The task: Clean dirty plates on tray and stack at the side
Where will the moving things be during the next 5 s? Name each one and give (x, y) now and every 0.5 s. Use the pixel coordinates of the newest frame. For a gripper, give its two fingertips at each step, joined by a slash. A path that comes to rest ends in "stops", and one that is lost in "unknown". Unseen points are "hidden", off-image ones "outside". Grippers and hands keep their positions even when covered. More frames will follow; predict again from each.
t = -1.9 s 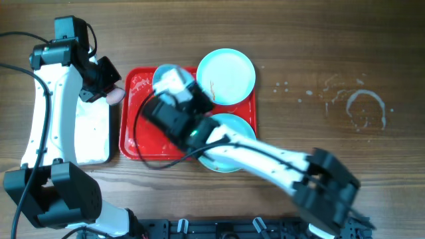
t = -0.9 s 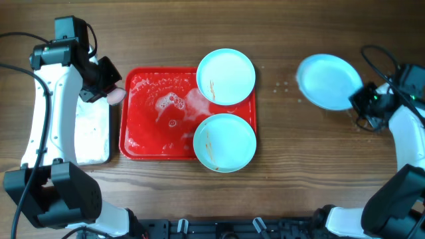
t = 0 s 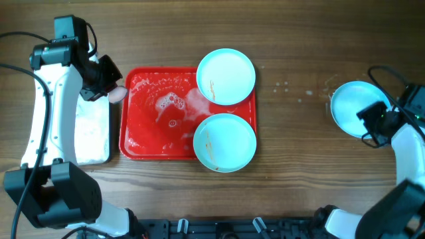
light blue plate: (226, 76) (226, 76) (226, 76) (216, 88) (202, 94) (189, 100) stops
stained pale turquoise plate: (224, 143) (224, 143) (224, 143) (226, 147) (226, 156) (226, 165) (226, 164) (227, 161) (229, 153) stops
robot's right gripper: (362, 109)/(372, 124) (237, 82)/(250, 85) (244, 89)/(250, 91) (244, 95)/(244, 95) (214, 101)/(216, 101) (218, 117)/(226, 117) (221, 140)/(221, 140) (221, 141)/(221, 141) (232, 122)/(232, 122) (229, 117)/(229, 117) (219, 94)/(223, 95)

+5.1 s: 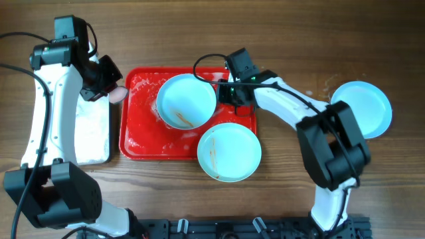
light blue plate: (186, 101) (169, 105) (165, 106) (165, 106) (165, 106) (165, 106) (165, 106) (162, 107) (154, 109) stops
stained pale turquoise plate: (229, 153) (229, 153) (229, 153) (227, 149) (224, 135) (224, 128) (224, 123) stops
pink sponge: (117, 94) (117, 94) (117, 94) (117, 94) (117, 94) (117, 97) (118, 100) (119, 101) (130, 112) (144, 118) (148, 113)
robot's left gripper: (115, 85)/(115, 85) (115, 85)/(115, 85) (115, 85)/(115, 85) (115, 85)/(115, 85) (115, 85)/(115, 85) (115, 86)/(115, 86) (116, 92)/(116, 92) (116, 92)/(116, 92) (132, 101)/(133, 101) (144, 118)/(144, 118) (138, 114)/(138, 114)
robot's right gripper: (218, 97)/(222, 98) (197, 111)/(199, 111) (223, 122)/(225, 122) (221, 137)/(223, 137) (220, 104)/(224, 105) (202, 76)/(206, 77) (193, 86)/(198, 84) (189, 96)/(189, 96) (181, 107)/(181, 107) stops

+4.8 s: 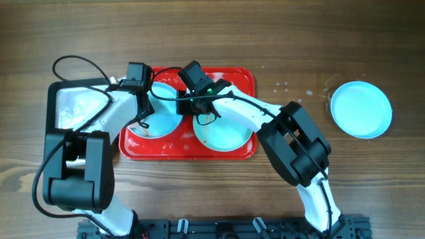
light blue plate: (153, 110) (154, 110) (157, 101) (160, 94) (160, 105) (154, 108) (159, 97) (162, 94) (163, 94) (162, 101) (158, 105)
pink sponge: (141, 110) (160, 117) (151, 107) (151, 91) (163, 116) (150, 117) (165, 90) (162, 91) (152, 98) (153, 106) (155, 110)
robot's left gripper: (131, 114)/(131, 114) (163, 111)/(163, 111) (146, 127)/(146, 127) (149, 85)/(149, 85) (169, 112)/(169, 112) (148, 119)/(148, 119) (158, 83)/(159, 83) (156, 112)/(156, 112) (140, 119)/(140, 119) (160, 90)/(160, 90) (148, 119)/(148, 119)
robot's right gripper: (182, 108)/(182, 108) (182, 107)/(183, 107) (182, 108)/(182, 108) (184, 104)/(184, 104) (187, 104)/(187, 104) (181, 109)/(182, 109) (186, 103)/(186, 103) (184, 106)/(184, 106) (183, 106)/(183, 106) (189, 101)/(189, 101) (182, 107)/(183, 107)

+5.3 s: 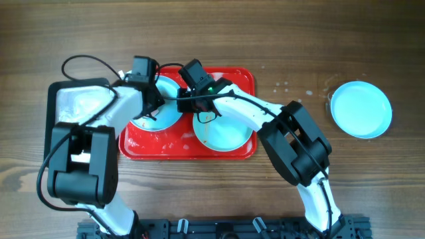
light blue plate: (155, 103) (153, 116) (152, 128) (154, 119) (156, 110) (159, 101) (158, 102) (165, 85) (182, 58) (186, 59) (168, 78)
pink sponge: (151, 109) (148, 128) (144, 147) (143, 131) (142, 115) (141, 99) (127, 103) (127, 103) (127, 103) (127, 102) (135, 101)
robot's left gripper: (147, 107)/(147, 107) (133, 121)/(133, 121) (141, 150)/(141, 150) (153, 151)/(153, 151) (149, 118)/(149, 118) (137, 91)/(137, 91) (123, 95)/(123, 95) (123, 95)/(123, 95) (123, 93)/(123, 93) (123, 93)/(123, 93) (130, 88)/(131, 88)
robot's right gripper: (183, 104)/(183, 104) (181, 105)/(181, 105) (177, 110)/(177, 110) (180, 106)/(180, 106) (189, 97)/(189, 97) (187, 99)/(187, 99) (178, 95)/(189, 96) (188, 99)/(188, 99) (218, 56)/(219, 56) (212, 63)/(213, 63) (199, 68)/(199, 68)

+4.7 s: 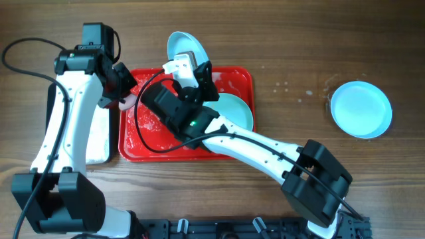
light blue plate: (188, 60) (155, 90) (153, 105) (157, 99) (161, 96) (165, 93) (162, 93) (160, 93) (157, 94) (155, 96) (153, 98)
pink sponge: (127, 102) (140, 100) (157, 114) (158, 122) hidden hidden hidden hidden hidden hidden hidden
robot's left gripper: (124, 93)/(124, 93) (140, 92)/(140, 92) (157, 106)/(157, 106) (154, 117)/(154, 117) (132, 95)/(132, 95) (160, 110)/(160, 110) (152, 110)/(152, 110) (142, 106)/(142, 106) (156, 94)/(156, 94) (182, 93)/(182, 93) (158, 102)/(158, 102)
robot's right gripper: (209, 62)/(209, 62) (183, 84)/(183, 84) (180, 97)/(180, 97) (186, 94)/(186, 94) (188, 93)/(188, 93) (194, 92)/(194, 92) (191, 94)/(192, 94) (188, 98)/(188, 98) (196, 92)/(197, 92) (202, 92)/(202, 92) (196, 94)/(196, 94)

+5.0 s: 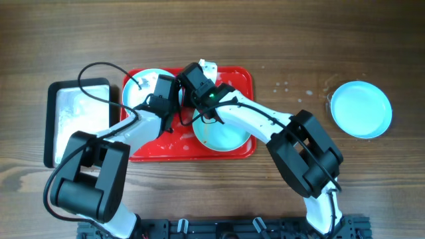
light blue plate: (153, 98) (154, 100) (158, 104) (161, 108) (158, 108) (153, 104) (153, 102) (153, 102) (152, 104) (163, 94) (178, 67)
pink sponge: hidden hidden hidden (164, 125) (170, 130) hidden hidden (162, 115) (144, 120) (128, 108) (127, 106)
robot's left gripper: (158, 102)/(158, 102) (147, 107)/(147, 107) (155, 112)/(156, 112) (161, 118)/(161, 118) (169, 127)/(169, 126) (138, 122)/(138, 122) (135, 102)/(135, 102) (171, 102)/(171, 102) (134, 118)/(134, 118) (119, 96)/(119, 96) (119, 97)/(119, 97)
robot's right gripper: (196, 94)/(196, 94) (177, 87)/(187, 88) (173, 92)/(185, 92) (183, 92)/(183, 92) (181, 94)/(181, 94) (178, 96)/(178, 96) (179, 96)/(179, 96) (179, 96)/(180, 96) (178, 97)/(178, 97) (189, 91)/(190, 91) (214, 61)/(214, 61)

